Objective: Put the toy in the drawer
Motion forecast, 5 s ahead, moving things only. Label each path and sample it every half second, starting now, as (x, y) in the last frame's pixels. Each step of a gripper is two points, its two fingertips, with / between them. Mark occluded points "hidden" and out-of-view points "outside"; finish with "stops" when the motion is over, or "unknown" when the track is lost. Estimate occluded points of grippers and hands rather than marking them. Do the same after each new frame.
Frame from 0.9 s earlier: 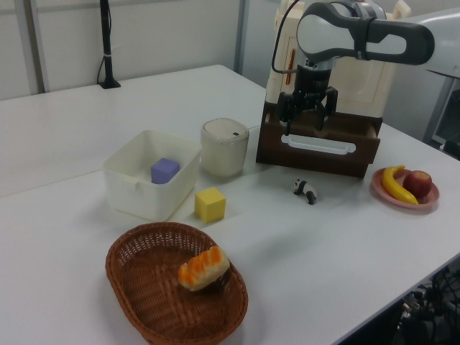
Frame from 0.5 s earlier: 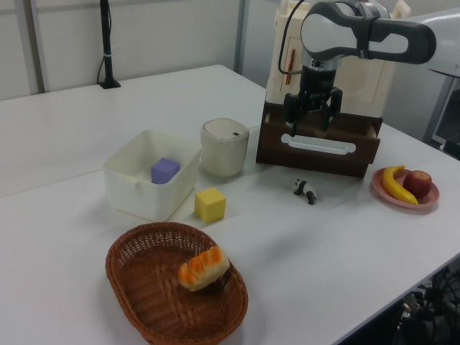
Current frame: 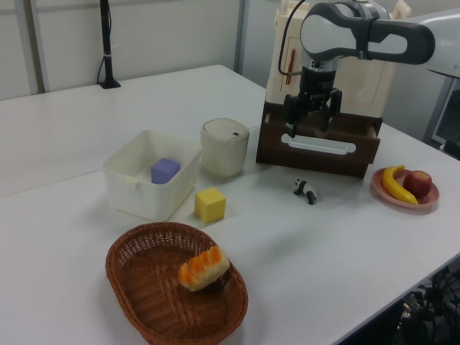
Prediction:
black and white toy panda: (305, 191) (305, 191) (305, 191) (305, 191) (305, 191) (305, 191) (302, 192) (296, 192) (289, 185) (293, 132) (312, 108)
gripper: (322, 131)/(293, 136) (327, 141)/(301, 149) (321, 156)/(297, 165) (322, 171)/(301, 185) (318, 183)/(298, 198) (317, 186)/(297, 202) (312, 189)/(299, 200) (303, 188)/(295, 194) (293, 182)/(285, 189) (296, 132)/(287, 136) (321, 103)/(312, 107)

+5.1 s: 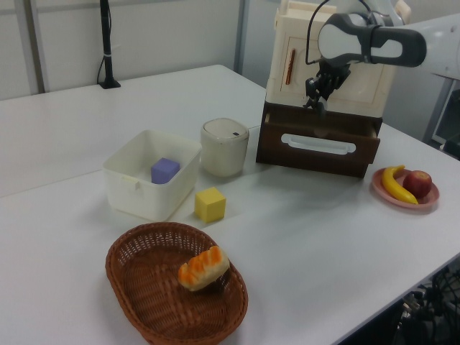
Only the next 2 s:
black and white toy panda: (316, 106) (310, 122) (310, 130) stops
gripper: (323, 102)/(314, 105) (318, 119)/(305, 126) (324, 103)/(301, 114) (314, 115)/(287, 121) (314, 123)/(284, 124)

